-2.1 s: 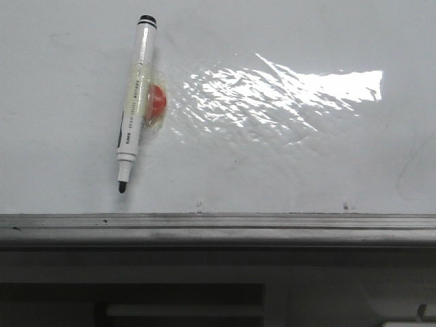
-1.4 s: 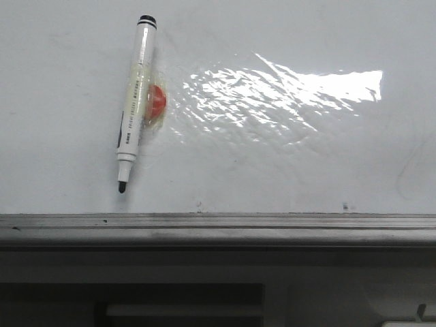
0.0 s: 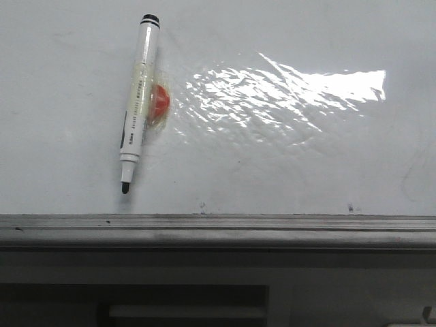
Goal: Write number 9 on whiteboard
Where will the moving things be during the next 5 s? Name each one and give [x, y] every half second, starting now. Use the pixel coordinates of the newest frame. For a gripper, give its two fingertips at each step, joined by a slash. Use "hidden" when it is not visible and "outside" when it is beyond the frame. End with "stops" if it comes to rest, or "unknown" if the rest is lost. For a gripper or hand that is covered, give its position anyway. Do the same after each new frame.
white marker with taped red magnet: [144, 101] [143, 101] [145, 101] [163, 106] [200, 119] [209, 121] [212, 119] [221, 112] hidden hidden hidden
left gripper: outside [70, 102]/[44, 111] [157, 135]/[119, 117] [148, 182]/[133, 118] [136, 246]/[131, 184] [134, 259]/[132, 197] [132, 243]/[130, 186] [123, 185]/[133, 128] outside outside outside
right gripper: outside outside outside outside outside [352, 63]/[304, 49] [116, 153]/[186, 123] [155, 110]/[208, 99] outside outside outside

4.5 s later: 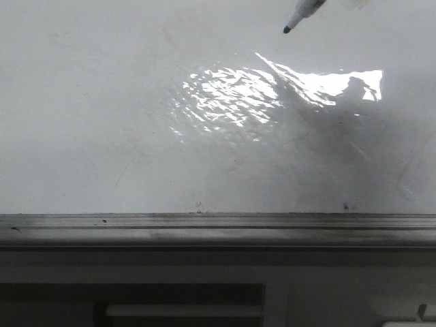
white marker with taped red magnet: hidden hidden [319, 1] [336, 19] [351, 0] [357, 85] [353, 94] [337, 19] [331, 26] [303, 25] [249, 68]
left gripper: outside outside outside outside outside outside outside outside [128, 127]/[110, 97] [198, 191]/[190, 136] [199, 211]/[169, 123]
right gripper: outside outside [296, 1]/[316, 0] [308, 14]/[330, 5] outside [322, 97]/[347, 87] [317, 89]/[344, 81] [302, 13]/[329, 4] [290, 19]/[319, 8] [259, 16]/[290, 7] [174, 60]/[228, 48]

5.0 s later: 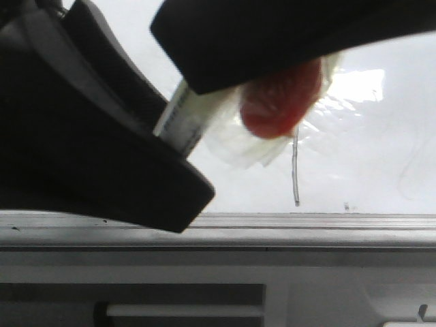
white marker with taped red magnet: [249, 68] [233, 86] [217, 103] [211, 108] [155, 57] [134, 40] [148, 50] [159, 68] stops
left gripper: [199, 211]/[169, 123] [190, 227]/[170, 158] [181, 242]/[170, 194] [177, 247]/[170, 207] [157, 141]/[148, 90] [150, 108]/[153, 38] [167, 104]/[165, 32] [183, 97]/[169, 24] outside outside outside

